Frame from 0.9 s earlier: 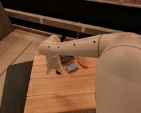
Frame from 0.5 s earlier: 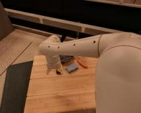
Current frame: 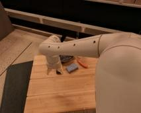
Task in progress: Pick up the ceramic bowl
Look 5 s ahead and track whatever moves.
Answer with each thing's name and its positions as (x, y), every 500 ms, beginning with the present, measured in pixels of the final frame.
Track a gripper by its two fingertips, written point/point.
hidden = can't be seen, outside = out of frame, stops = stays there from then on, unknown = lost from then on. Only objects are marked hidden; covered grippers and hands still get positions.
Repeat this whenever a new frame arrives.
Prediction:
robot's right gripper: (48, 75)/(61, 73) (48, 75)/(61, 73) (48, 75)/(61, 73) (48, 69)/(61, 67) (51, 55)/(64, 55) (52, 54)/(65, 54) (59, 50)/(70, 49) (60, 52)/(70, 53) (62, 53)/(73, 56) (65, 56)/(75, 58) (66, 56)/(76, 59)

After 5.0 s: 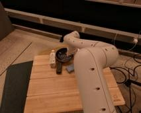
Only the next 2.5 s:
black ceramic bowl: (65, 55) (65, 55) (65, 55) (63, 55) (62, 53) (62, 48)
small white bottle: (53, 59) (53, 59) (53, 59) (52, 60) (49, 60) (49, 60)
robot's right gripper: (66, 56)/(76, 59) (66, 60)/(75, 61) (70, 61)/(72, 61) (69, 57)/(69, 57) (68, 52)/(69, 52) (67, 47)/(68, 47)

